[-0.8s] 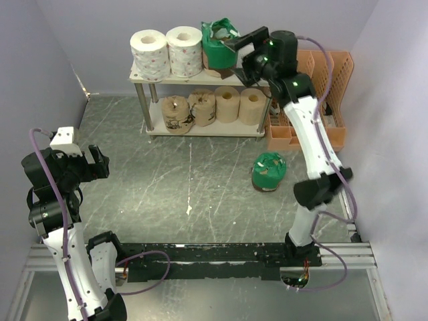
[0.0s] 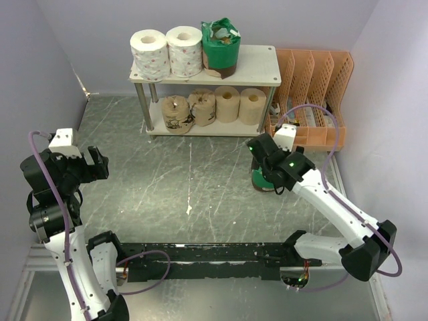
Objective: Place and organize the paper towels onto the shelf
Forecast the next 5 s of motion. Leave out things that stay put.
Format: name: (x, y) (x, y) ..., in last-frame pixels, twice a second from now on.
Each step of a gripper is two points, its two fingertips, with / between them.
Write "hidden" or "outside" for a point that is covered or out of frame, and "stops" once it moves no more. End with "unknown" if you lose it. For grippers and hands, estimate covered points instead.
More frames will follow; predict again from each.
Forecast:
green-wrapped paper roll: (268, 172) (268, 172) (268, 172) (268, 172) (269, 172) (271, 171) (271, 168) (282, 130) (285, 106) (286, 75) (276, 54)
robot's right gripper: (263, 160)/(290, 166) (254, 178)/(277, 176) (249, 180)/(270, 174) (249, 173)/(268, 165) (257, 167)/(265, 163) (264, 164)/(264, 164) (264, 160)/(265, 160) (268, 124)/(269, 124) (269, 100)/(270, 99) (272, 72)/(273, 71) (261, 50)/(262, 49)

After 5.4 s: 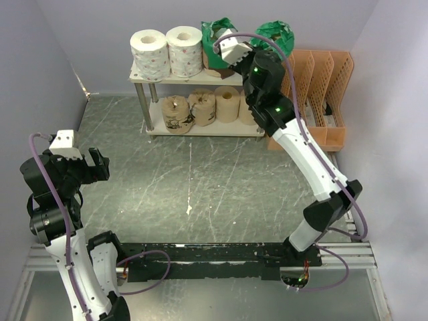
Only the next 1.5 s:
green-wrapped paper roll: (272, 49) (263, 46) (257, 44) (257, 44)
robot's right gripper: (256, 48)/(257, 47) (237, 53)/(259, 33) (220, 91)/(255, 82) (233, 154)/(260, 158)

